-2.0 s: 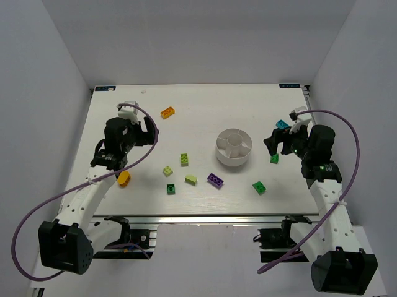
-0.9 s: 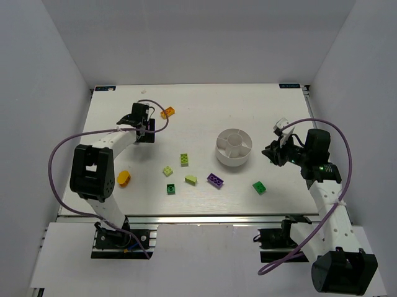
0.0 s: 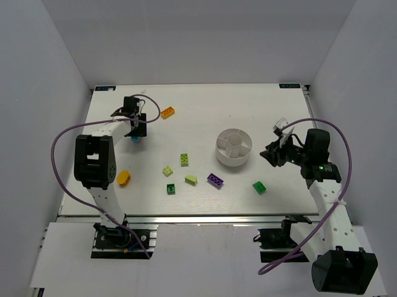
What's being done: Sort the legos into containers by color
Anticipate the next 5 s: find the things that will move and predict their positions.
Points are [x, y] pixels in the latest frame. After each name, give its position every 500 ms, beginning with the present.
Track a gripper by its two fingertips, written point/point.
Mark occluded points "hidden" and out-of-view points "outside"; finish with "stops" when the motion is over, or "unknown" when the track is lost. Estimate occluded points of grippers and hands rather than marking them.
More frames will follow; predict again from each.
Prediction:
small cyan brick: [136, 139] [136, 139] [139, 139] [143, 138] [177, 145] [200, 152] [206, 153] [207, 151] [207, 150] [207, 149] [204, 146]
rounded light purple brick: hidden [140, 139] [143, 137] [147, 135] [182, 143] [205, 151] [211, 153] [213, 153] [212, 152] [212, 150] [217, 142]
robot's left gripper: [126, 135]/[141, 136] [131, 137]/[143, 137] [133, 138]/[142, 137] [137, 137]/[144, 137] [176, 139]/[180, 140] [197, 150]/[201, 154] [203, 152]/[208, 157] [204, 152]/[209, 157] [204, 150]/[209, 155] [203, 148]/[209, 153] [203, 146]/[209, 151]
robot's right gripper: [260, 153]/[265, 147] [260, 153]/[265, 147] [260, 153]/[265, 147] [257, 156]/[267, 145] [239, 147]/[242, 143] [209, 146]/[215, 144] [207, 145]/[214, 146] [208, 145]/[214, 146] [209, 146]/[213, 147] [209, 147]/[213, 148] [213, 144]/[216, 145]

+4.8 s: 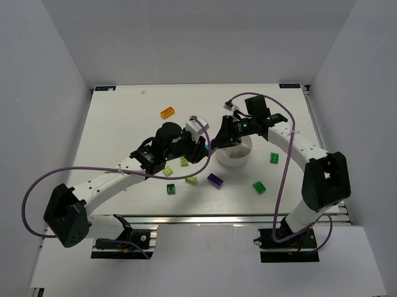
small cyan brick: [207, 148] [199, 140] [202, 148] [201, 148] [208, 148] [220, 145] [227, 143] [229, 141] [228, 142] [226, 146] [224, 151]
rounded light purple brick: [212, 149] [228, 126] [251, 129] [248, 134] [246, 140] stops
robot's left gripper: [204, 147]/[209, 152] [197, 139]/[203, 144] [199, 146]/[205, 151] [197, 148]/[203, 153] [204, 146]/[210, 151] [220, 143]/[224, 148] [225, 143]/[230, 147] [227, 142]/[232, 146] [226, 140]/[231, 144] [224, 139]/[230, 144] [223, 138]/[227, 142]
robot's right gripper: [210, 146]/[213, 147] [227, 127]/[230, 126] [251, 127]/[256, 126] [249, 134]/[253, 133] [243, 135]/[251, 134] [251, 130]/[257, 129] [254, 129]/[262, 125] [255, 131]/[264, 126] [257, 131]/[266, 126] [258, 131]/[269, 126] [262, 130]/[273, 125]

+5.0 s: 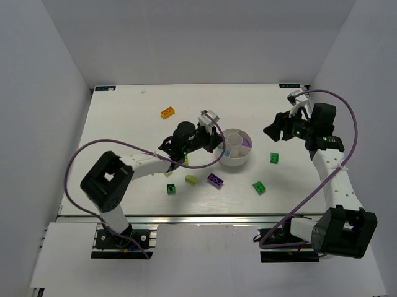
long cyan brick: hidden [283, 126] [283, 126] [283, 126] [279, 131] [265, 139] [248, 146] [241, 143] [239, 142] [228, 141] [220, 142]
robot's left gripper: [224, 137]/[224, 137] [185, 131]/[199, 141] [172, 142]/[187, 153] [172, 142]/[187, 153] [180, 146]/[193, 156] [218, 134]/[230, 138] [232, 139]/[242, 137] [235, 140]/[241, 139] [236, 139]/[240, 139] [223, 140]/[228, 140] [214, 138]/[219, 138]
robot's right gripper: [264, 129]/[275, 125] [276, 119]/[292, 113] [276, 124]/[289, 116] [279, 133]/[290, 126] [283, 133]/[287, 129] [265, 138]/[268, 131] [248, 154]/[249, 147] [238, 148]/[240, 140] [238, 147]/[242, 139] [241, 147]/[253, 131] [263, 130]/[263, 130]

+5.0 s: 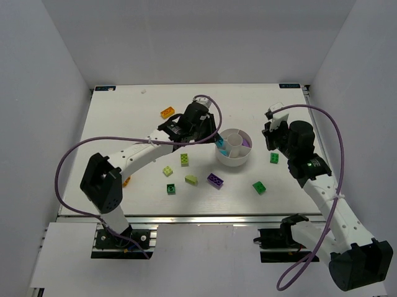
robot's left gripper: [214, 138]/[219, 138] [216, 141]/[222, 139] [217, 142]/[222, 140] [216, 143]/[225, 139] [217, 132]/[217, 132] [163, 149]/[182, 153] [151, 152]/[171, 156] [152, 152]/[172, 156] stops
robot's right gripper: [263, 130]/[263, 130] [267, 130]/[267, 130] [268, 130]/[268, 130] [269, 130]/[269, 130] [250, 144]/[265, 133] [235, 162]/[238, 153] [251, 136]/[254, 134] [246, 149]/[254, 140] [243, 152]/[246, 148] [247, 142]/[248, 141] [243, 161]/[252, 148]

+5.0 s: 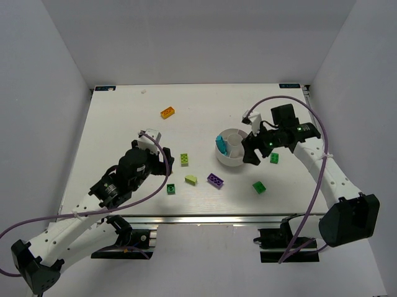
long dark purple brick: [215, 181] [215, 181] [215, 181] [215, 181] [217, 179] [228, 131] [249, 129] [248, 133] [249, 133] [248, 137] [246, 137]
robot's right gripper: [243, 161]/[252, 148] [217, 178]/[222, 163] [206, 175]/[214, 160] [207, 181]/[213, 170] [211, 184]/[214, 178] [222, 130]/[227, 125] [244, 123]/[251, 121] [241, 128]/[247, 127] [244, 127]/[250, 126] [242, 130]/[248, 129] [242, 128]/[250, 127]

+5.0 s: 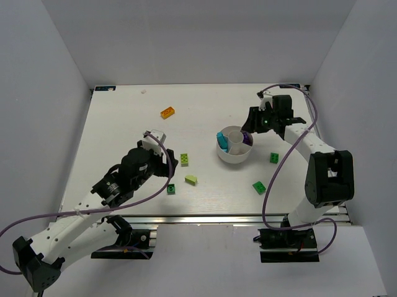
small square lime brick: hidden [167, 171] [167, 171] [167, 171] [169, 168] [184, 148] [220, 110] [228, 114] [231, 122] [230, 128] [226, 132]
robot's left gripper: [160, 154]/[177, 160] [164, 165]/[180, 168] [161, 170]/[177, 167] [161, 176]/[173, 169] [164, 172]/[170, 168] [185, 145]/[191, 145] [219, 110]/[223, 112] [227, 114]/[229, 118] [231, 124]/[234, 127] stops
robot's right gripper: [243, 128]/[250, 127] [255, 122]/[272, 114] [253, 137]/[256, 134] [257, 138]/[260, 134] [258, 139]/[261, 136] [259, 140]/[262, 136] [260, 139]/[264, 136] [261, 139]/[265, 136] stops

